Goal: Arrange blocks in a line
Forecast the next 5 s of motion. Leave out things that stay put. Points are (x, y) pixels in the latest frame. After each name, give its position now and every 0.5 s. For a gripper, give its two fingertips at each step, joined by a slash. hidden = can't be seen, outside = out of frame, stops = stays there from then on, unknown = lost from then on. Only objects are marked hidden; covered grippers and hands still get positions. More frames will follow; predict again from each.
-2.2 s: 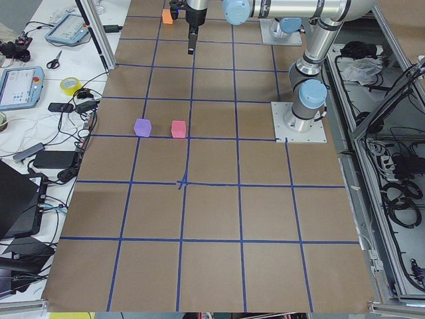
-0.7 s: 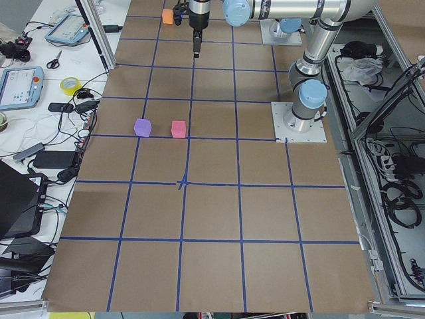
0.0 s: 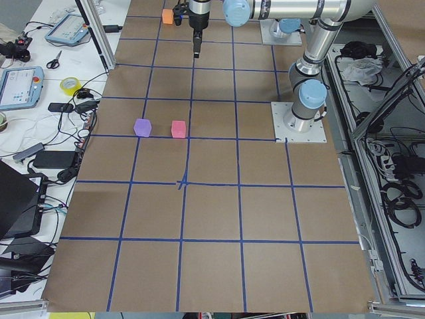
orange block: (167, 17) (167, 17) (167, 17) (167, 17) (167, 19) (164, 34) (161, 49) (159, 60) (158, 65) stops
robot's right gripper: outside (165, 3)/outside (162, 12)/(163, 4) (164, 18)/(165, 11) (166, 20)/(166, 14) (161, 22)/(161, 17) (159, 47)/(159, 41) (156, 65)/(157, 59) (156, 69)/(158, 63) (156, 70)/(158, 61) (155, 58)/(156, 49)

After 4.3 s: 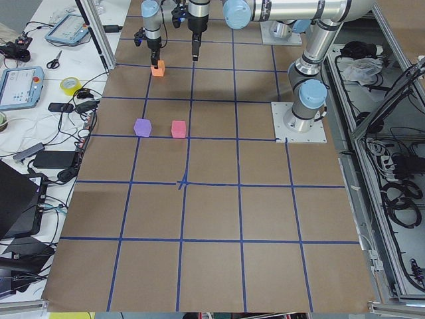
robot's left gripper: (195, 61)/(196, 48) (195, 61)/(196, 48) (190, 59)/(192, 46) (170, 62)/(173, 48) (155, 61)/(158, 47) (150, 61)/(152, 49) (152, 67)/(154, 55) (155, 71)/(155, 59) (155, 72)/(155, 60) (154, 72)/(154, 64) (149, 69)/(150, 63)
robot's right gripper: (156, 70)/(158, 62) (156, 68)/(158, 58) (157, 42)/(158, 32) (177, 3)/outside outside outside outside outside outside outside outside

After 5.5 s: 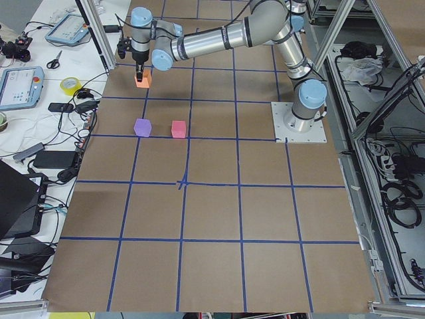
orange block: (143, 79) (147, 99) (151, 118) (155, 121) (158, 123) (160, 125) (161, 126) stops
robot's left gripper: (139, 82)/(139, 75) (139, 102)/(138, 95) (147, 122)/(146, 114) (150, 125)/(150, 117) (152, 127)/(152, 119) (156, 129)/(156, 121) (157, 130)/(157, 122) (157, 130)/(157, 122) (158, 131)/(158, 123) (158, 133)/(158, 121) (159, 129)/(160, 114)

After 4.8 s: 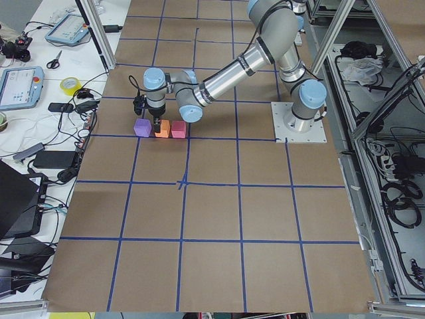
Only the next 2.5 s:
robot's left gripper: (158, 132)/(158, 118) (162, 117)/(162, 102) (172, 78)/(174, 65) (193, 50)/(194, 38) (201, 44)/(201, 31) (202, 44)/(203, 31)

